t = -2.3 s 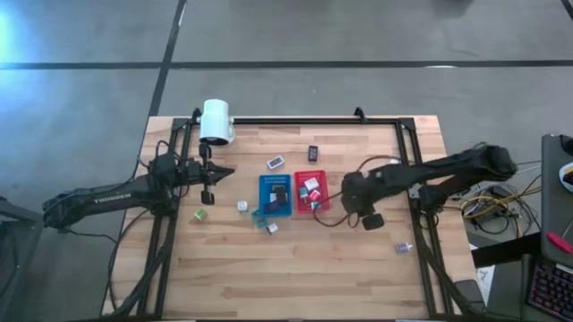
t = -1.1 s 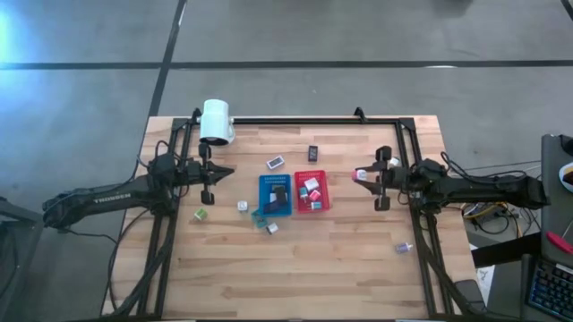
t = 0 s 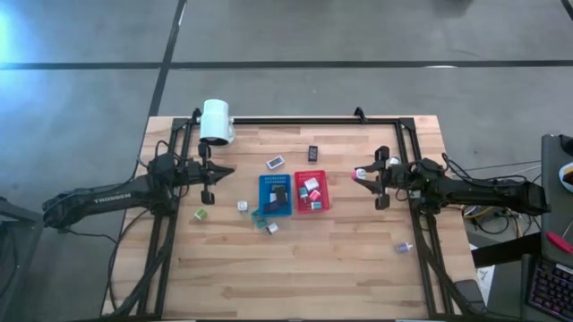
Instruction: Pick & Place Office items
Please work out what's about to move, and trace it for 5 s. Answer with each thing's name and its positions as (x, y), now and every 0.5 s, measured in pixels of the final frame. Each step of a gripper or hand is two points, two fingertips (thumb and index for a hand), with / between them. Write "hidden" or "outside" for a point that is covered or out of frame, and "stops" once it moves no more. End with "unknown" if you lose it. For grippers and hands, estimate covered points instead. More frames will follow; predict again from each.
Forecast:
small pink and white USB charger: (359, 174) (356, 172) (352, 170) (337, 171) (316, 177) (308, 185) (309, 188) (311, 193) stops
robot's right gripper: (354, 178)/(354, 170) (354, 178)/(354, 170) (353, 175)/(353, 168) (333, 174)/(334, 167) (309, 183)/(310, 177) (306, 189)/(307, 183) (307, 193)/(307, 186) (307, 191)/(307, 180) (330, 184)/(330, 175) (353, 176)/(353, 176) (354, 187)/(354, 187)

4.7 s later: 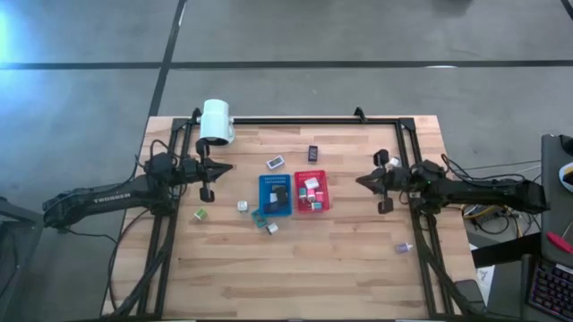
robot's left gripper: (232, 166)/(232, 166) (233, 165)/(233, 165) (233, 162)/(233, 162) (233, 160)/(233, 160) (242, 144)/(243, 144) (273, 122)/(271, 127) (285, 137)/(271, 148) (290, 148)/(276, 158) (285, 155)/(271, 165) stops

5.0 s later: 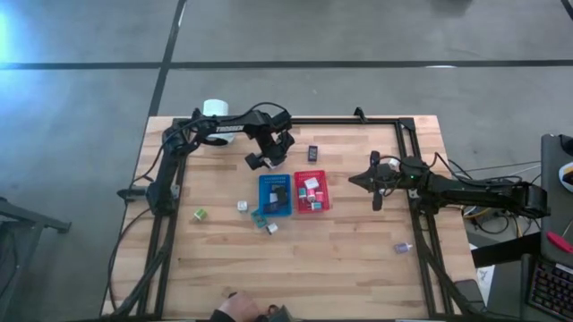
white eraser with dark label: (276, 163) (275, 162) (271, 160) (261, 157) (260, 156) (260, 153) (259, 151) (259, 152) (256, 151) (234, 153) (222, 159)
human hand: (269, 313)/(237, 292) (264, 314)/(234, 294) (252, 316)/(222, 300) (230, 318)/(198, 312) outside (230, 310)/(208, 318) (230, 310)/(202, 318) outside outside outside outside
robot's left gripper: (282, 158)/(269, 166) (277, 159)/(270, 164) (272, 157)/(270, 159) (252, 158)/(250, 160) (254, 159)/(253, 161) (260, 153)/(256, 165) (258, 149)/(253, 165) (257, 153)/(256, 157) (255, 152)/(255, 155) (243, 156)/(243, 159) (227, 165)/(227, 168)
robot's right gripper: (348, 180)/(348, 180) (348, 179)/(348, 179) (348, 179)/(348, 179) (348, 179)/(348, 179) (348, 178)/(348, 178) (348, 178)/(348, 178) (348, 178)/(348, 178) (348, 178)/(348, 178) (349, 177)/(349, 177) (350, 174)/(350, 174) (353, 168)/(353, 168)

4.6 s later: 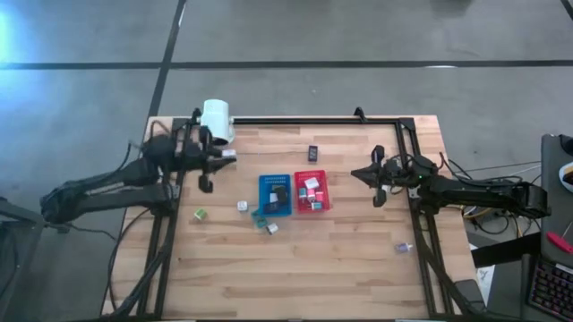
white eraser with dark label: (228, 153) (220, 160) (213, 166) (216, 165) (237, 159) (272, 170) (280, 182) stops
robot's left gripper: (236, 155)/(236, 158) (224, 164)/(224, 167) (221, 167)/(222, 170) (222, 166)/(222, 170) (241, 160)/(241, 163) (275, 173)/(274, 176) (282, 184)/(282, 187) (278, 181)/(278, 183) (278, 182)/(278, 186) (279, 179)/(279, 188) (267, 165)/(266, 172)
robot's right gripper: (351, 172)/(351, 172) (353, 167)/(353, 167) (352, 165)/(352, 165) (352, 164)/(352, 164) stops

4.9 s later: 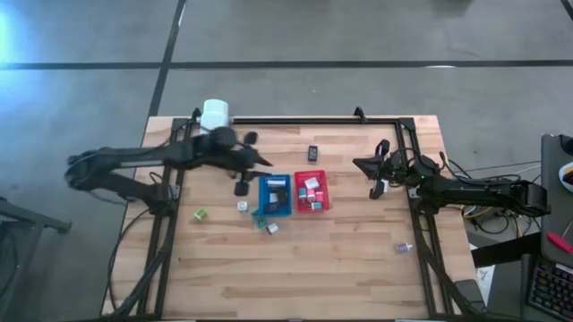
robot's left gripper: (273, 167)/(272, 175) (239, 162)/(240, 163) (230, 162)/(230, 162) stops
robot's right gripper: (353, 160)/(353, 160) (353, 160)/(353, 160) (352, 160)/(352, 160) (351, 162)/(351, 162) (351, 162)/(351, 162) (350, 163)/(350, 163) (356, 174)/(356, 174) (374, 190)/(374, 189) (370, 194)/(376, 187) (377, 194)/(389, 187) (370, 191)/(381, 186)

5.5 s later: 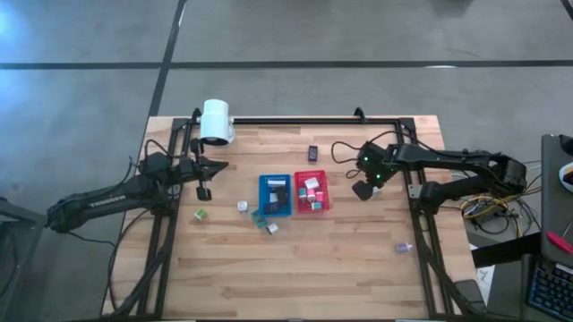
white USB charger: (374, 186) (373, 185) (371, 184) (370, 183) (369, 183) (369, 183) (352, 170) (351, 160) (366, 162) (370, 166) (368, 170)
robot's right gripper: (357, 195)/(364, 189) (367, 188)/(378, 181) (365, 189)/(375, 182) (359, 187)/(368, 180) (361, 189)/(375, 179) (361, 189)/(369, 182) (345, 176)/(350, 171) (344, 162)/(346, 154) (362, 168)/(363, 160) (365, 175)/(366, 166) (363, 176)/(364, 167)

